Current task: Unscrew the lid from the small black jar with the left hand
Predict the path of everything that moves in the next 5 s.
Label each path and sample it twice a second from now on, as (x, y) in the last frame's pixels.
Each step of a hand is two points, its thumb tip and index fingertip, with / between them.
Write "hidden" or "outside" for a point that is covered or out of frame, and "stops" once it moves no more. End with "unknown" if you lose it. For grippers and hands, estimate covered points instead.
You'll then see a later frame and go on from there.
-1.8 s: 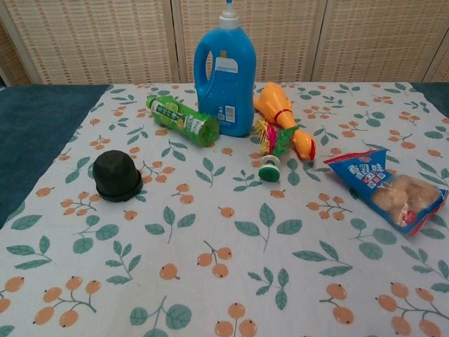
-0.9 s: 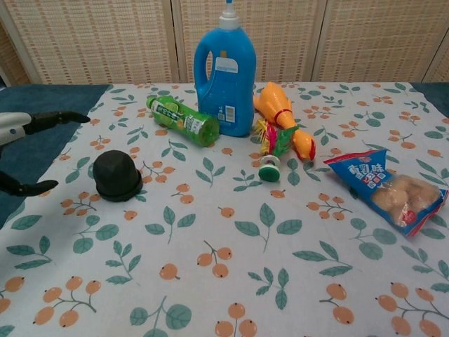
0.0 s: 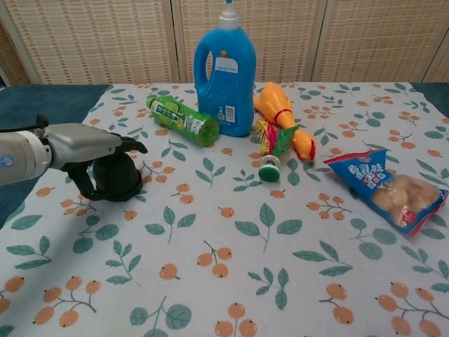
black dome-shaped lid: (116, 174) (113, 174) (111, 175) (107, 171) (85, 127) (58, 85) (48, 72) (35, 85) (63, 100) (57, 128) (71, 176)
round black base tray: (119, 184) (117, 184) (115, 185) (110, 183) (90, 140) (66, 101) (57, 87) (43, 100) (75, 117) (66, 141) (77, 186)
left robot hand: (107, 194)/(146, 151) (105, 196)/(141, 161) (103, 198)/(138, 171) (100, 196)/(135, 169) (75, 154)/(114, 123) (50, 115)/(92, 83) (41, 101)/(84, 68) (28, 113)/(70, 85) (49, 127)/(103, 95) (48, 153)/(91, 124) (61, 199)/(101, 171)

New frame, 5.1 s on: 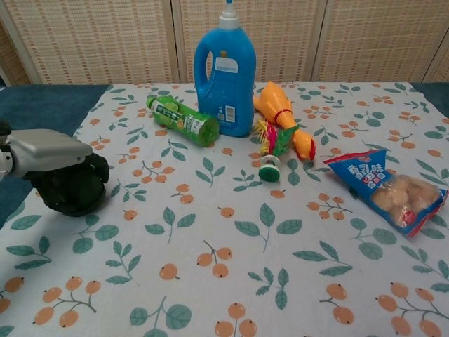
black dome-shaped lid: (76, 186) (89, 187) (92, 186) (94, 181) (86, 165) (88, 175) (96, 179) (99, 175) (98, 183) (100, 201) (72, 153)
round black base tray: (81, 197) (96, 197) (98, 196) (99, 192) (93, 178) (95, 186) (103, 191) (106, 188) (107, 194) (107, 201) (107, 201)
left robot hand: (65, 209)/(105, 181) (75, 203)/(124, 160) (74, 199)/(120, 163) (77, 191)/(116, 162) (68, 175)/(106, 147) (71, 186)/(109, 157) (81, 191)/(116, 162) (84, 187)/(118, 157) (83, 194)/(117, 164) (85, 212)/(123, 183) (52, 165)/(93, 133)

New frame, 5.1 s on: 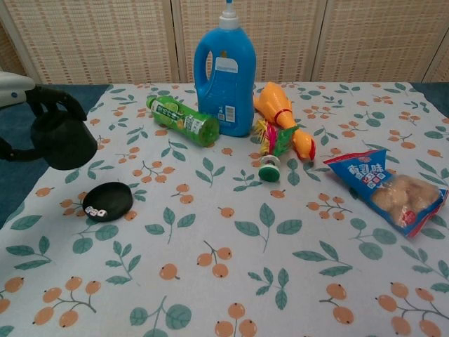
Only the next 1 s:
black dome-shaped lid: (64, 140) (43, 180) (52, 180)
left robot hand: (44, 152)/(85, 119) (25, 191)/(65, 163) (17, 173)/(60, 127)

